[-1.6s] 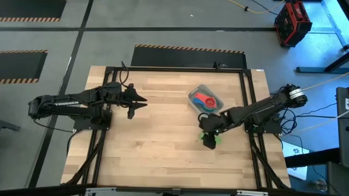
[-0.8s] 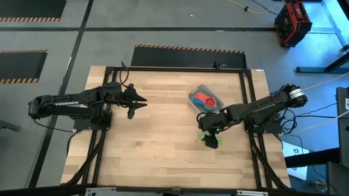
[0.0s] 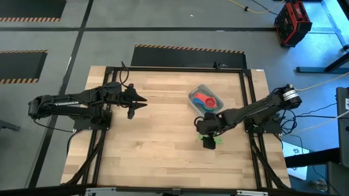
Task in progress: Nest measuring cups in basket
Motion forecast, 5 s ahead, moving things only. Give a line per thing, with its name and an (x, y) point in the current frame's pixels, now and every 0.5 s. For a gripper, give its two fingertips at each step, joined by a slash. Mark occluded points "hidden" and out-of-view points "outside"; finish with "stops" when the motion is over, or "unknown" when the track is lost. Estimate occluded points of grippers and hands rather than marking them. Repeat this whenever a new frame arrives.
green measuring cup: (209, 138) (209, 138) (209, 138) (209, 138) (206, 136) (192, 126) (179, 117) (170, 116) (160, 115) (154, 115) (154, 116)
robot's left gripper: (147, 101)/(148, 105) (147, 101)/(148, 105) (147, 101)/(148, 105) (147, 101)/(148, 105) (147, 101)/(148, 105) (147, 101)/(148, 105) (147, 101)/(148, 105) (149, 102)/(149, 106) (148, 103)/(146, 108) (153, 110)/(150, 115) (154, 117)/(151, 122)
robot's right gripper: (202, 139)/(202, 130) (204, 141)/(204, 132) (204, 141)/(205, 132) (204, 140)/(205, 133) (203, 141)/(204, 133) (198, 137)/(198, 129) (172, 119)/(173, 110) (154, 112)/(156, 102) (153, 117)/(153, 105) (156, 121)/(153, 109) (156, 122)/(153, 109)

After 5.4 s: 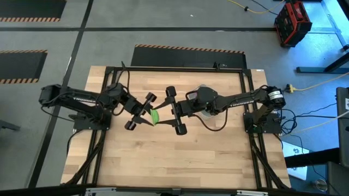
green measuring cup: (154, 117) (150, 113) (150, 112) (153, 112) (156, 112) (187, 98) (203, 90) (206, 90) (205, 93) (206, 96) (206, 97)
robot's left gripper: (157, 121)/(153, 125) (157, 123)/(157, 123) (157, 123)/(157, 123) (157, 123)/(157, 123) (164, 121)/(164, 121) (193, 109)/(192, 110) (204, 101)/(204, 101) (202, 102)/(202, 102) (200, 106)/(200, 106) (201, 108)/(201, 108) (201, 110)/(201, 110)
robot's right gripper: (156, 122)/(153, 110) (156, 121)/(153, 109) (156, 122)/(153, 110) (160, 124)/(155, 107) (196, 115)/(189, 98) (218, 113)/(214, 97) (219, 107)/(220, 93) (215, 102)/(218, 88) (214, 96)/(218, 82) (207, 89)/(214, 77) (206, 92)/(208, 82)

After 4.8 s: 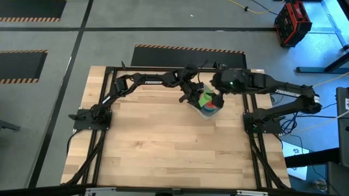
green measuring cup: (206, 97) (206, 97) (206, 98) (206, 98) (206, 97) (207, 97) (213, 99) (226, 97) (218, 96) (208, 97) (207, 98)
robot's left gripper: (201, 109)/(201, 109) (201, 110)/(201, 110) (200, 110)/(200, 110) (200, 110)/(200, 110) (201, 110)/(201, 110) (202, 109)/(202, 109) (203, 108)/(201, 110) (202, 97)/(201, 98) (185, 82)/(184, 86) (179, 89)/(179, 93) (180, 95)/(180, 99)
robot's right gripper: (207, 93)/(210, 82) (206, 93)/(207, 84) (205, 96)/(206, 87) (206, 95)/(206, 89) (206, 93)/(206, 91) (206, 92)/(206, 91) (216, 93)/(216, 92) (231, 93)/(231, 92) (224, 92)/(224, 91) (214, 94)/(215, 94) (213, 97)/(213, 97)

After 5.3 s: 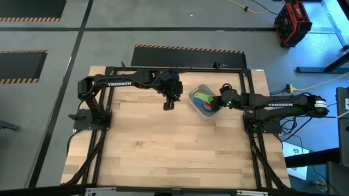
robot's left gripper: (180, 97)/(180, 101) (180, 97)/(180, 101) (180, 97)/(180, 101) (180, 97)/(180, 101) (170, 92)/(169, 96) (141, 94)/(141, 98) (131, 100)/(130, 104) (132, 104)/(131, 109) (135, 108)/(135, 113) (139, 110)/(138, 114) (139, 110)/(138, 114)
robot's right gripper: (213, 97)/(214, 97) (213, 98)/(214, 98) (212, 100)/(214, 99) (210, 98)/(213, 97) (214, 88)/(216, 85) (225, 81)/(227, 78) (227, 80)/(229, 77) (227, 80)/(229, 77) (227, 81)/(229, 77) (227, 81)/(229, 78) (230, 85)/(231, 81)

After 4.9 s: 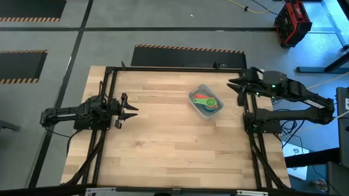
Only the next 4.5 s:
robot's right gripper: (227, 84)/(229, 81) (231, 96)/(231, 93) (230, 102)/(230, 100) (229, 103)/(228, 101) (222, 107)/(221, 105) (220, 109)/(219, 107) stops

